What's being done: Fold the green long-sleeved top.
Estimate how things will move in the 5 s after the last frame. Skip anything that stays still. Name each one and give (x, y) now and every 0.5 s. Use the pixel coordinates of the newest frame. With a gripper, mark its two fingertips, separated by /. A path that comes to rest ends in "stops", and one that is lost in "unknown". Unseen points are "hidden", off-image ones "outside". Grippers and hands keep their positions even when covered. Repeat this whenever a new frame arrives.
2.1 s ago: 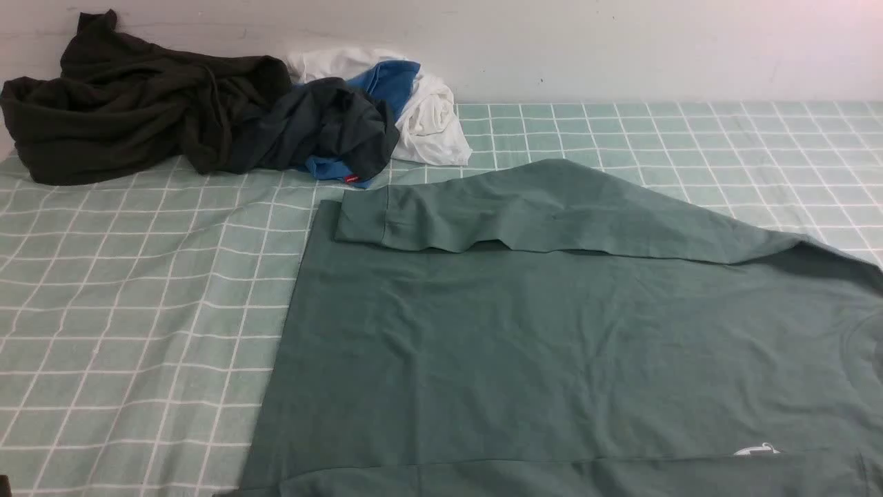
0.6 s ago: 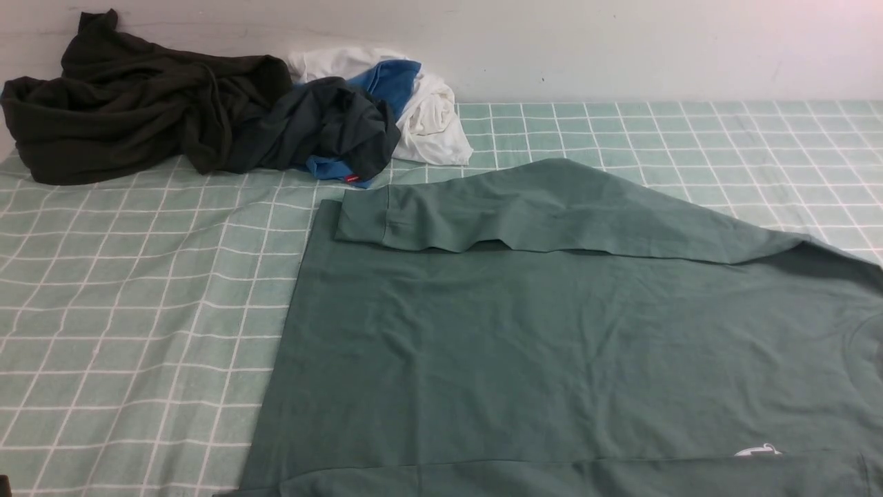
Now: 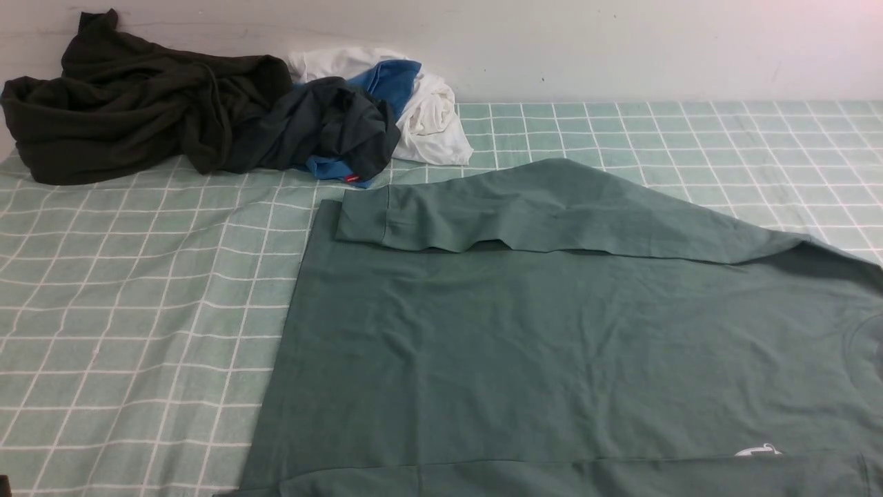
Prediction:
robot's left gripper: (2, 494)/(2, 494) outside (6, 488)/(6, 488) (78, 478)/(78, 478) (56, 442)/(56, 442) (67, 393)/(71, 394) (252, 477)/outside (289, 485)/outside (333, 394)/(334, 396) (399, 215)/(401, 217) (367, 271)/(375, 279)
robot's right gripper: outside outside outside outside outside (871, 344)/(871, 344) (825, 494)/(825, 494) (815, 467)/(815, 467) (819, 438)/(819, 438) (873, 408)/(873, 408) (868, 391)/(868, 391)

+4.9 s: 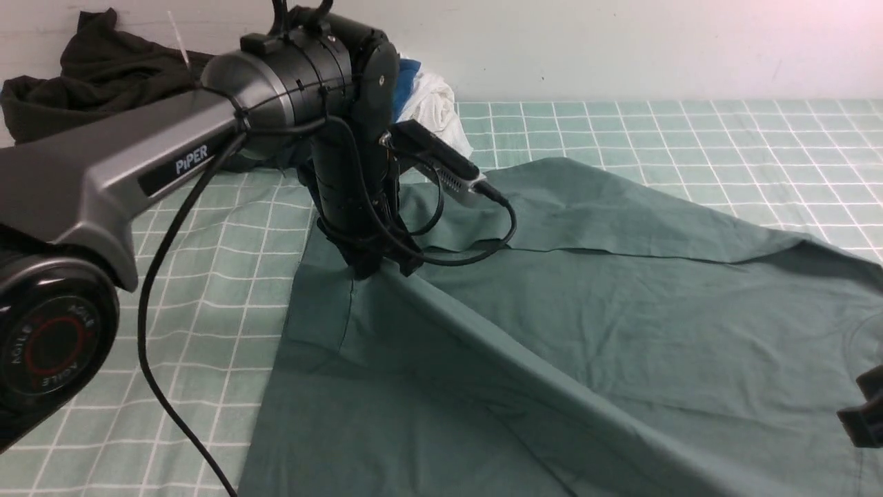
green long-sleeved top: (574, 351) (574, 351) (574, 351) (574, 351) (574, 351) (574, 351) (574, 351) (573, 348) (571, 353) (567, 365) (566, 370)
robot's left gripper: (365, 269)/(369, 273) (346, 234)/(373, 254) (343, 245)/(371, 264) (344, 246)/(372, 265) (344, 246)/(372, 265) (333, 214)/(364, 219) (338, 229)/(366, 231) (371, 236)/(373, 236) (342, 152)/(344, 153) (279, 411)/(285, 412) outside
robot's right gripper: (873, 392)/(873, 392) (826, 409)/(830, 407) (784, 431)/(830, 425) (785, 436)/(799, 435) (840, 422)/(840, 422) (829, 415)/(829, 415) (822, 409)/(822, 409) (812, 409)/(812, 409) (806, 356)/(806, 356) (745, 369)/(745, 369) (759, 494)/(759, 494)

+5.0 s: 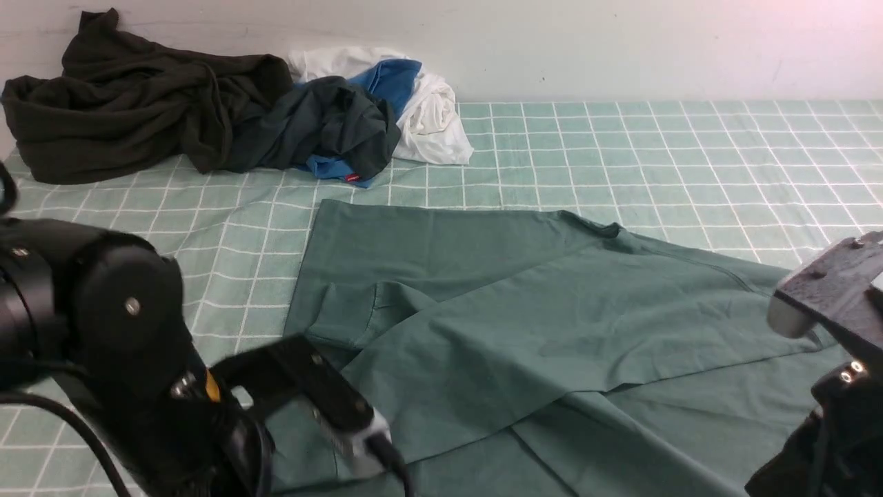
green long-sleeved top: (566, 370) (566, 370) (566, 370) (560, 373) (541, 384) (535, 388) (534, 374) (531, 340) (538, 317) (544, 306) (546, 306)
robot's left gripper: outside outside outside outside outside outside outside (219, 243)/(221, 244) (259, 212)/(260, 213) (245, 164)/(273, 180) (277, 153)/(302, 163)
robot's right gripper: (759, 494)/(759, 494) (777, 495)/(777, 495) (777, 494)/(777, 494) (779, 494)/(779, 494) outside outside outside (729, 275)/(730, 272) (686, 226)/(687, 224) (702, 170)/(732, 154) (748, 165)/(788, 151)

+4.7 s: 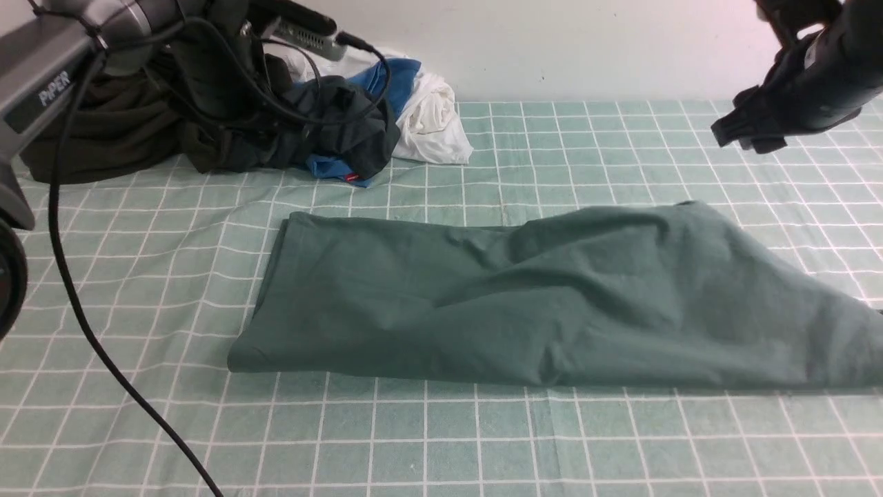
green long-sleeved top: (546, 305) (546, 307) (545, 309) (545, 311) (561, 298) (577, 285) (593, 272) (559, 285) (524, 299) (490, 312) (490, 310)
robot's left gripper: (231, 134)/(271, 153) (319, 240)/(322, 241) (245, 382)/(245, 382) (242, 384)/(242, 384) (242, 384)/(242, 384) (226, 380)/(226, 380) (144, 229)/(144, 229) (17, 215)/(17, 215) (6, 254)/(6, 254) (78, 325)/(78, 325) outside
robot's right gripper: (742, 142)/(782, 127) (782, 205)/(824, 194) (873, 320)/outside (848, 347)/outside (859, 354)/outside outside outside (437, 185)/(440, 184) (392, 224)/(439, 197) (463, 325)/(501, 299) (526, 118)/(574, 90)

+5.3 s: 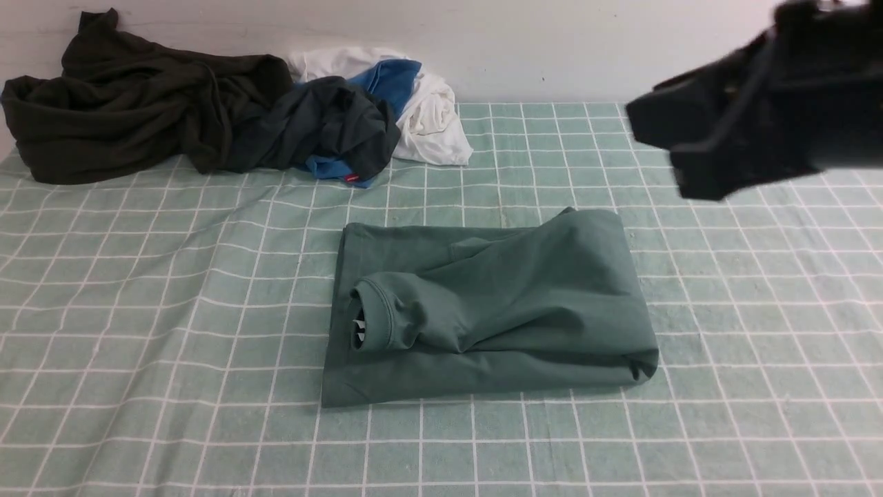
robot's right gripper: (636, 116)/(658, 104) (809, 184)/(809, 184) (811, 221)/(811, 221) (882, 307)/(882, 307) outside outside outside stops

